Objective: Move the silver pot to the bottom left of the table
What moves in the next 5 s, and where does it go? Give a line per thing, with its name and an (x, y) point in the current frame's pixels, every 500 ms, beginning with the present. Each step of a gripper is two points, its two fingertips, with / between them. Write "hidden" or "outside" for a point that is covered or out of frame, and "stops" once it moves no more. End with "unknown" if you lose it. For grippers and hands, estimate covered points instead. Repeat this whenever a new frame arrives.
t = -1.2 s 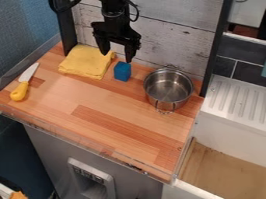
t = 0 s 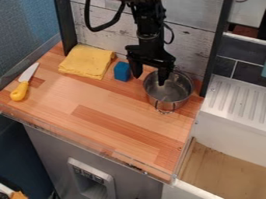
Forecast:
silver pot: (168, 89) (168, 89) (171, 90) (171, 89) (167, 83) (119, 82) (78, 86) (67, 92) (66, 96) stops
black robot gripper: (137, 78)/(161, 86) (139, 84)/(159, 91) (144, 88)/(154, 92) (146, 86)/(150, 88) (142, 81)/(146, 83) (96, 81)/(100, 82) (55, 86)/(59, 87) (44, 94)/(48, 96) (42, 99)/(46, 101) (34, 96)/(55, 101) (32, 78)/(59, 84)

